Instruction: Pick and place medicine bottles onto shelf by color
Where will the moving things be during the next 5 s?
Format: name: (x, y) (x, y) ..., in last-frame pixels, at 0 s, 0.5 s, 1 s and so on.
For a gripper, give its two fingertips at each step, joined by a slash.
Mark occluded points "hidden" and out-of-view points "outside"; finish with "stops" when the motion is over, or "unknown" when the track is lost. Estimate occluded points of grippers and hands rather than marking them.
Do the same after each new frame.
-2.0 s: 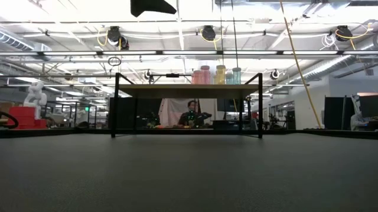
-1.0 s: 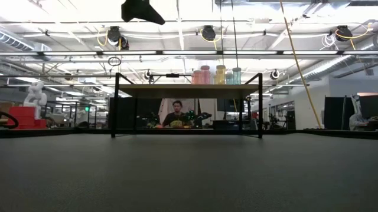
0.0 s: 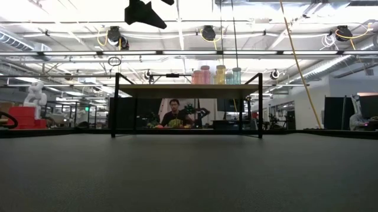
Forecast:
pink medicine bottle: hidden hidden (249, 31) (211, 47) (189, 59) (192, 64) (195, 69) (197, 72) stops
left gripper: (165, 27)/(172, 4) (159, 31)/(167, 10) (154, 35)/(162, 16) (138, 41)/(148, 27) (128, 44)/(138, 33) (128, 45)/(138, 34) (127, 45)/(137, 34) (127, 45)/(136, 34) (127, 45)/(136, 34) (133, 38)/(141, 29) (149, 21)/(153, 16)
right gripper: outside outside (247, 19)/(255, 17) (210, 37)/(217, 36) (188, 49)/(195, 49) (191, 55)/(197, 54) (193, 60)/(200, 58) (195, 63)/(201, 61) (196, 63)/(198, 61) (197, 64)/(193, 61) outside

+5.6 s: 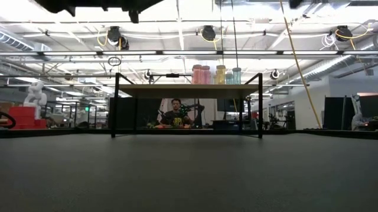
left gripper: (168, 0)/(168, 0) (148, 29)/(148, 26) (128, 52)/(128, 49) (116, 68)/(116, 66) (107, 88)/(107, 86) (107, 93)/(104, 87) stops
right gripper: outside (298, 11)/(299, 9) (295, 29)/(297, 26) (293, 37)/(294, 35) stops

